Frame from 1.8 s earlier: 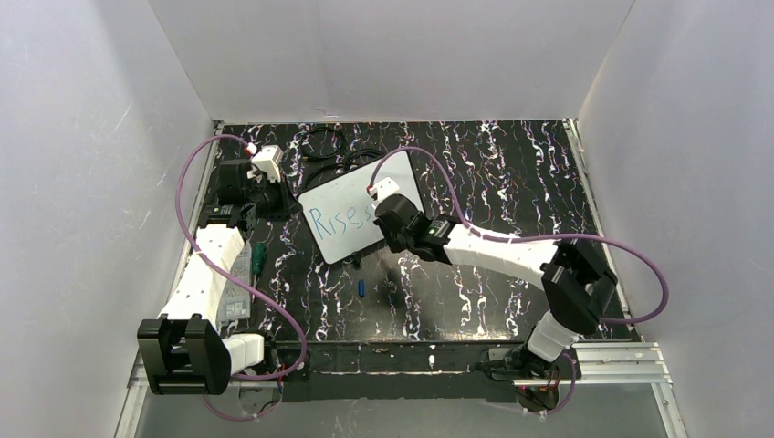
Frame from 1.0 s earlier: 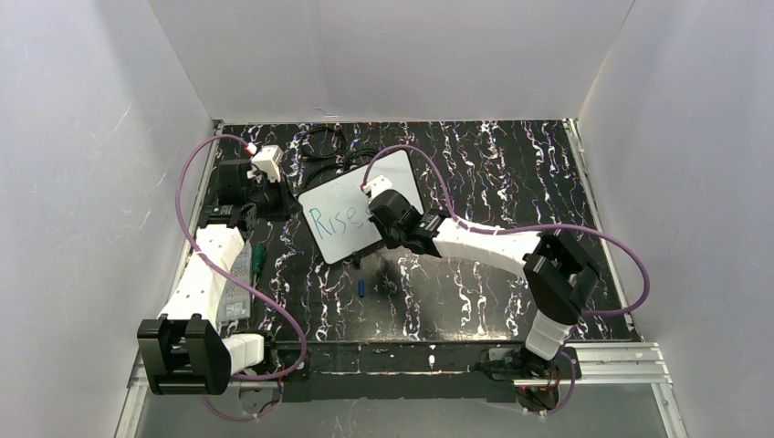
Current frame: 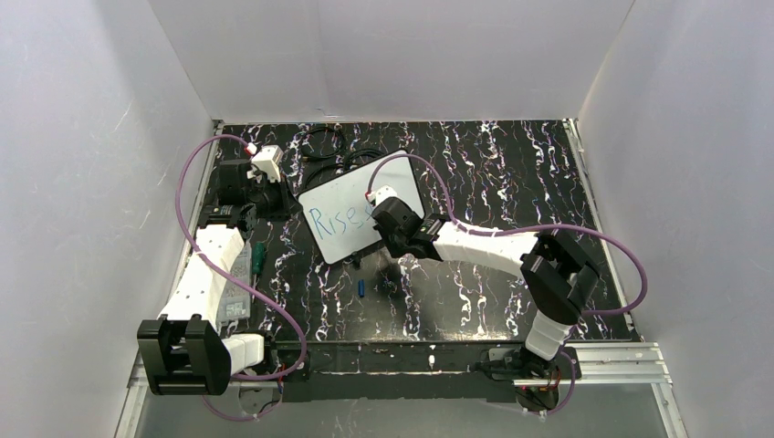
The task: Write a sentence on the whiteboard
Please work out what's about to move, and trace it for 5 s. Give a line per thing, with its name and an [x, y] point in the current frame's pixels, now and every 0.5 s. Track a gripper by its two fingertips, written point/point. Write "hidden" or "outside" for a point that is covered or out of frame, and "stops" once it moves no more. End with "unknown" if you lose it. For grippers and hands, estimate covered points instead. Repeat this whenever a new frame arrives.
robot's right gripper: [392, 244]/[395, 243] [394, 242]/[397, 240] [395, 242]/[398, 241] [398, 248]/[401, 247] [398, 241]/[401, 239] [400, 239]/[402, 237] [402, 247]/[405, 245] [402, 245]/[405, 244] [396, 231]/[399, 230] [401, 230]/[404, 229] [403, 237]/[406, 236]

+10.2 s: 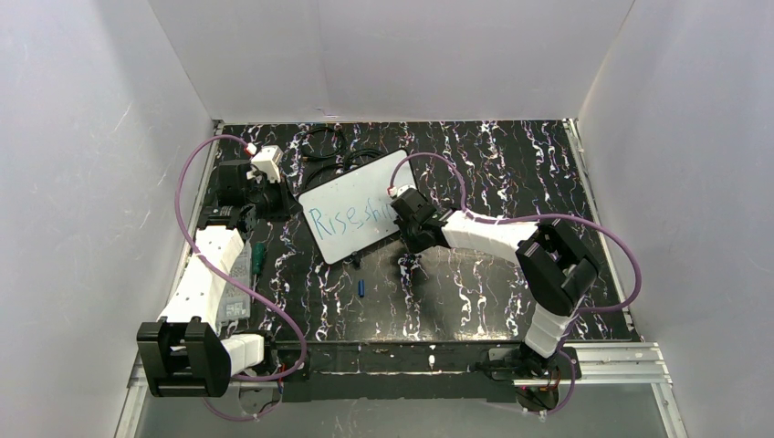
robot's right gripper: [413, 246]/[416, 245] [417, 246]/[420, 245] [427, 232]/[430, 231] [427, 230]/[429, 228] [425, 235]/[428, 233] [428, 235]/[430, 234] [427, 230]/[430, 229] [427, 227]/[430, 226] [427, 230]/[430, 229] [429, 237]/[432, 236] [427, 231]/[430, 230]

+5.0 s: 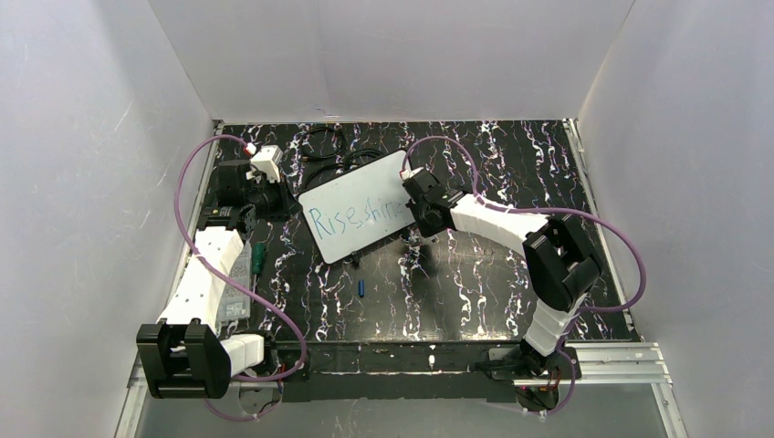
white marker pen: hidden hidden hidden hidden hidden hidden hidden hidden [437, 228] [435, 257] [420, 296]
robot's left gripper: [299, 206]/[301, 206] [299, 206]/[301, 206] [299, 206]/[301, 206] [299, 206]/[301, 206] [299, 206]/[301, 206] [299, 206]/[301, 206] [299, 206]/[301, 206] [299, 206]/[301, 206] [291, 206]/[303, 206] [262, 201]/[296, 202] [347, 248]/[363, 277]
robot's right gripper: [427, 230]/[430, 229] [428, 227]/[431, 226] [429, 228]/[432, 227] [431, 236]/[433, 235] [432, 235]/[435, 234] [433, 241]/[436, 240] [433, 242]/[436, 241] [433, 242]/[436, 241] [444, 227]/[447, 226] [434, 262]/[437, 261] [427, 314]/[429, 313]

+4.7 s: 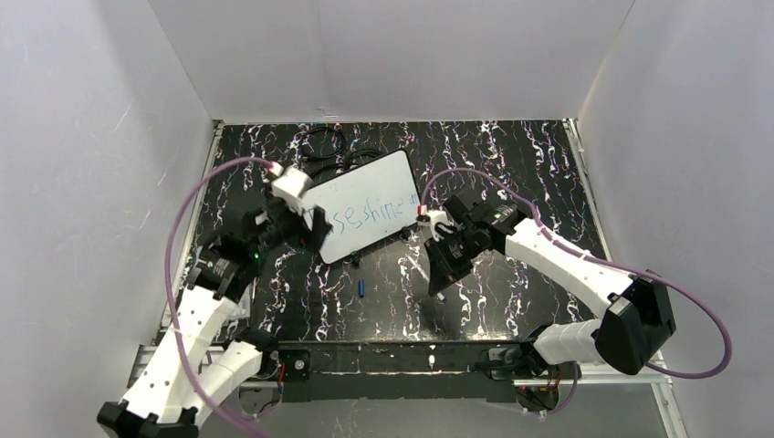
white marker pen: [427, 278] [414, 312] [406, 325] [404, 321] [403, 317] [413, 315] [414, 313] [414, 299] [422, 271] hidden hidden
robot's left gripper: [302, 208]/[331, 224] [369, 271]/[376, 305] [387, 301]/[387, 335] [390, 325]/[390, 329] [389, 325]/[390, 328] [389, 332]/[390, 334] [392, 327]/[393, 329] [393, 327]/[394, 329] [364, 295]/[386, 318] [347, 296]/[374, 305] [357, 295]/[383, 301]
robot's right gripper: [430, 292]/[432, 291] [420, 326]/[421, 325] [412, 338]/[413, 337] [410, 340]/[412, 339] [403, 315]/[415, 307] [402, 313]/[412, 309] [403, 318]/[413, 315] [403, 312]/[405, 311] [420, 263]/[422, 262] [459, 242]/[462, 242] [464, 239]/[467, 238]

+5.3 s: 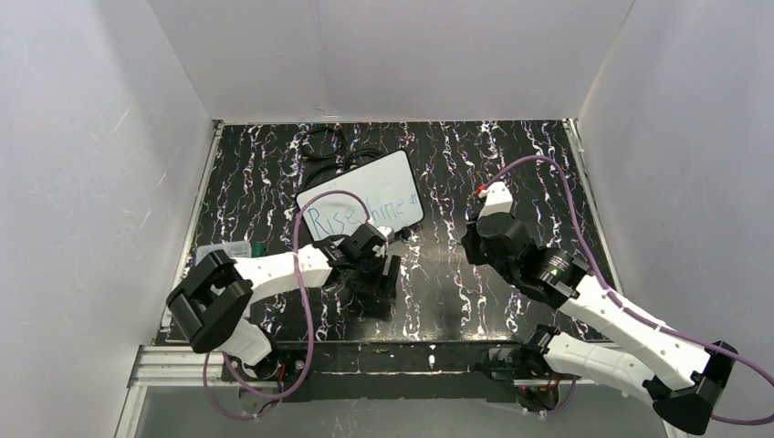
blue marker cap: hidden [369, 282] hidden hidden hidden hidden hidden [380, 278] [385, 289] stops
white marker pen: hidden hidden hidden hidden hidden hidden hidden [439, 251] [426, 257] [420, 266] [417, 270]
robot's left gripper: [371, 290]/[395, 296] [389, 272]/[411, 283] [368, 277]/[381, 291] [369, 279]/[378, 291] [365, 279]/[375, 288] [365, 285]/[375, 293] [368, 289]/[370, 290] [379, 278]/[381, 280] [382, 292]/[383, 294] stops
robot's right gripper: [464, 239]/[467, 238] [465, 238]/[468, 237] [465, 233]/[468, 233] [467, 234]/[470, 234] [469, 236]/[472, 235] [471, 234]/[474, 234] [470, 233]/[473, 233] [436, 246]/[438, 245] [423, 254]/[424, 253] [422, 261]/[423, 261] [420, 264]/[421, 263]

